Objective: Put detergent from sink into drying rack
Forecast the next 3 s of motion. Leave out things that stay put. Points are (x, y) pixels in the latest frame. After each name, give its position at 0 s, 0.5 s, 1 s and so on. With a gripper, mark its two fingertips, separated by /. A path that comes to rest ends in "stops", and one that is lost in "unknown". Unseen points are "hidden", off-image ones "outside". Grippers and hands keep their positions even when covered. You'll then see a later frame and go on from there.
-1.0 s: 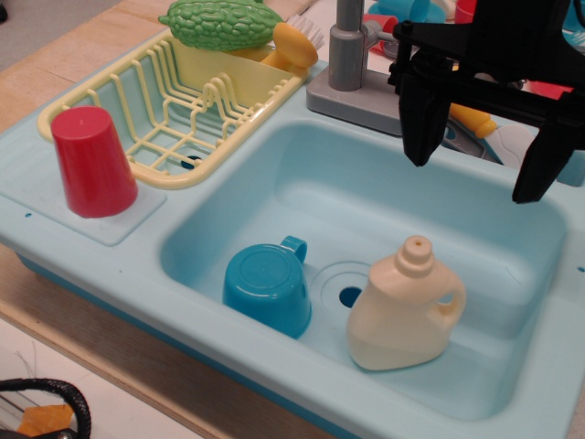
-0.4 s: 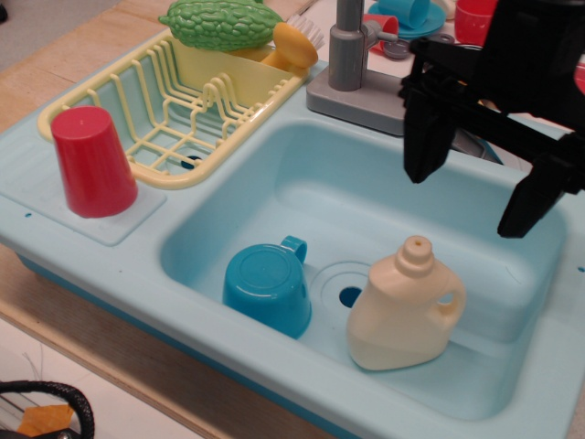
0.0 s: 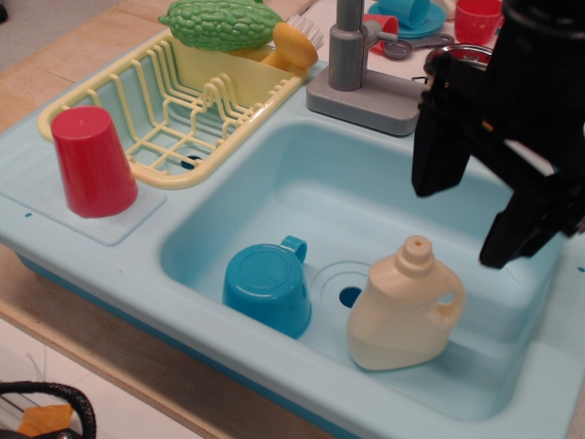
cream detergent bottle: (404, 311) (404, 311) (404, 311) (387, 305) (365, 164) (280, 72) (195, 14)
black robot gripper: (424, 194)/(489, 265) (394, 226)/(450, 293) (382, 266)/(431, 331) (376, 264)/(413, 312) (366, 117)/(396, 164) (283, 37)/(306, 67) (194, 0)/(210, 2)

